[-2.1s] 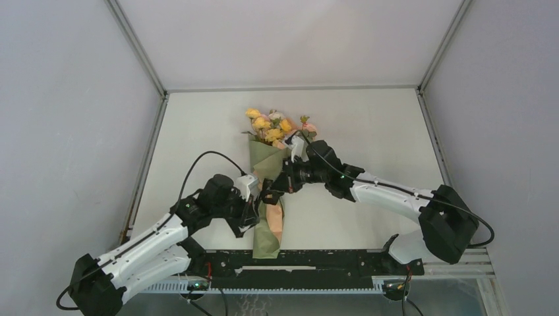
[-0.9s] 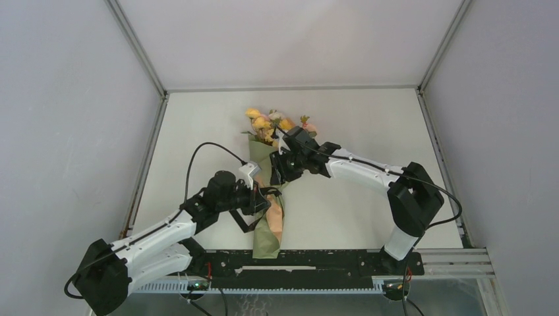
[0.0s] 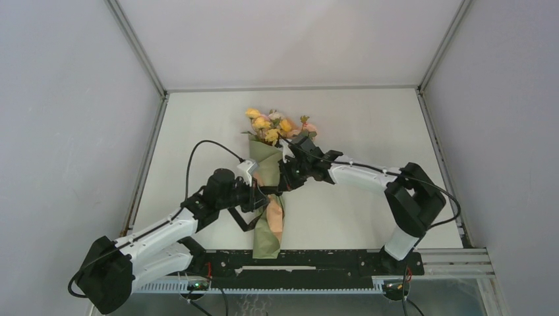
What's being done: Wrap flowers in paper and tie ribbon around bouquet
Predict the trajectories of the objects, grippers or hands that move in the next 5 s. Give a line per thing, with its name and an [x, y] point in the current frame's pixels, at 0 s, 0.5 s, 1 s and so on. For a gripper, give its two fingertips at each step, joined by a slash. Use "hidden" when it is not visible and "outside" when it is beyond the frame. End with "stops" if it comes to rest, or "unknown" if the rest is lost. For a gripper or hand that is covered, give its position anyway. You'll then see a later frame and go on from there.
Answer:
black ribbon: [253, 208] [257, 207] [261, 207] [262, 206] [261, 205] [261, 205] [259, 207] [258, 209] [262, 210] stops
robot's left gripper: [269, 199]/[269, 199] [272, 195]/[272, 195] [276, 198]/[276, 198] [282, 202]/[282, 202] [283, 195]/[283, 195] [282, 192]/[283, 193] [276, 190]/[280, 201] [278, 194]/[278, 194] [264, 208]/[258, 223] [267, 214]/[259, 226] [262, 217]/[262, 217]
robot's right gripper: [279, 190]/[279, 190] [277, 192]/[277, 192] [288, 179]/[294, 177] [296, 189]/[296, 189] [285, 188]/[286, 187] [285, 190]/[285, 189] [283, 192]/[284, 191] [279, 194]/[280, 194] stops

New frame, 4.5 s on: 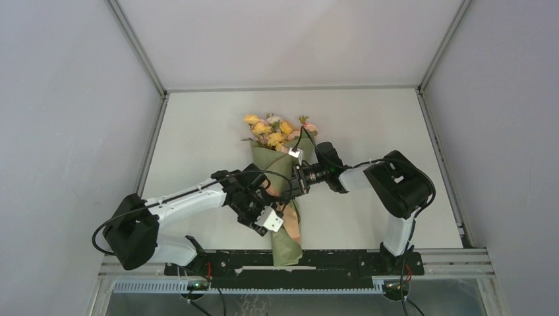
black ribbon: [265, 210] [262, 208] [260, 207] [261, 206] [261, 205] [262, 205] [264, 204] [267, 202] [270, 201] stops
robot's left gripper: [265, 215]/[258, 227] [263, 216]/[263, 216] [273, 204]/[273, 204] [276, 202]/[276, 202] [278, 201]/[278, 201] [281, 201]/[281, 201] [286, 196]/[286, 196] [289, 194]/[289, 194] stops
robot's right gripper: [279, 197]/[280, 196] [280, 198]/[281, 197] [279, 196]/[279, 195] [284, 189]/[285, 186] [281, 195]/[283, 191] [285, 195]/[285, 195] [282, 195]/[283, 194] [287, 184]/[291, 181] [299, 173]/[305, 172] [314, 165]/[321, 164] [299, 178]/[300, 177]

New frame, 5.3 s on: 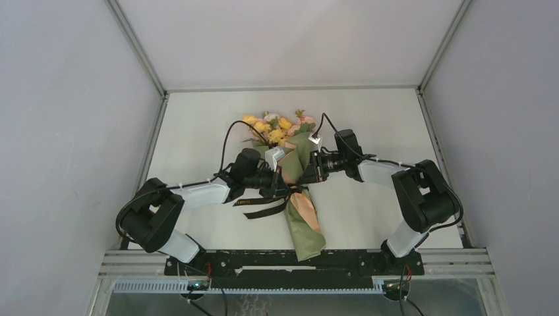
black ribbon: [272, 200] [272, 200] [273, 200] [273, 200] [273, 200] [273, 201] [274, 201] [274, 201] [276, 200] [278, 198] [283, 195]
robot's left gripper: [292, 192]/[292, 192] [293, 188]/[293, 188] [293, 188]/[293, 188] [294, 187]/[294, 187] [292, 188]/[292, 188] [283, 193]/[287, 199] [264, 182]/[265, 202] [261, 184]/[261, 202] [265, 195]/[265, 195] [257, 185]/[257, 185] [251, 192]/[251, 192]
robot's right gripper: [297, 182]/[297, 182] [294, 188]/[294, 187] [290, 189]/[291, 189] [287, 188]/[288, 188] [288, 187]/[288, 187] [294, 185]/[294, 185] [294, 186]/[294, 186] [294, 187]/[294, 187] [294, 187]/[294, 187] [304, 188]/[304, 188] [308, 186]/[308, 186]

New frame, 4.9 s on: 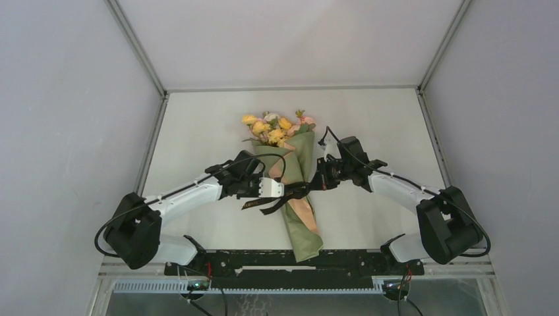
robot's left gripper: [251, 188]/[251, 188] [251, 196]/[251, 196] [257, 190]/[254, 204] [290, 178]/[289, 190] [298, 180]/[298, 186] [297, 183]/[297, 183] [294, 183]/[294, 183] [288, 194]/[288, 194] [264, 177]/[263, 202] [260, 188]/[260, 198] [248, 186]/[248, 186]
robot's right gripper: [308, 188]/[308, 188] [314, 181]/[314, 181] [304, 185]/[304, 185] [299, 189]/[299, 189] [299, 189]/[299, 189] [301, 188]/[301, 188] [301, 184]/[301, 184] [302, 179]/[302, 179] [303, 181]/[303, 181] [303, 179]/[303, 179] [318, 184]/[318, 184]

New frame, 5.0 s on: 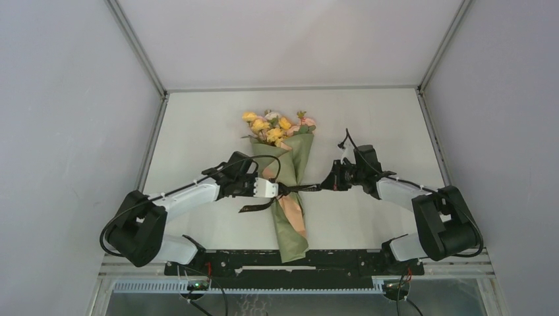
black ribbon: [281, 193] [277, 196] [277, 195] [277, 195] [277, 195] [275, 198] [272, 199] [268, 200] stops
robot's left gripper: [247, 186]/[247, 186] [249, 170]/[248, 179] [245, 169]/[242, 184] [271, 184]/[269, 195] [272, 190]/[272, 190] [259, 199]/[259, 199] [259, 200]/[259, 200] [264, 198]/[264, 198] stops
robot's right gripper: [320, 186]/[320, 186] [316, 199]/[316, 199] [311, 197]/[311, 197] [311, 197]/[311, 197] [311, 198]/[311, 198] [305, 191]/[307, 190] [296, 192]/[300, 190] [290, 185]/[294, 184] [288, 189]/[292, 188] [274, 196]/[277, 195] [270, 197]/[270, 197]

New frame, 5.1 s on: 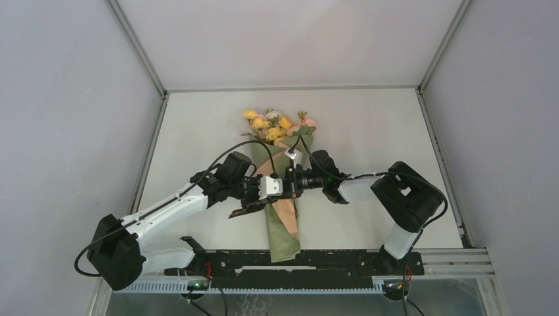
robot's left gripper: [266, 201]/[266, 201] [254, 220]/[254, 220] [254, 209]/[246, 226] [252, 176]/[253, 197] [255, 192]/[254, 198] [254, 168]/[254, 168] [251, 168]/[251, 168] [249, 160]/[245, 183] [264, 183]/[261, 198] [266, 184]/[265, 190] [264, 189]/[263, 193]
robot's right gripper: [270, 197]/[270, 197] [274, 192]/[274, 192] [281, 186]/[285, 184] [290, 186]/[300, 186] [290, 189]/[291, 189] [297, 198]/[297, 198] [301, 214]/[301, 214] [305, 205]/[309, 205] [283, 186]/[288, 185] [280, 187]/[285, 187] [276, 189]/[281, 189]

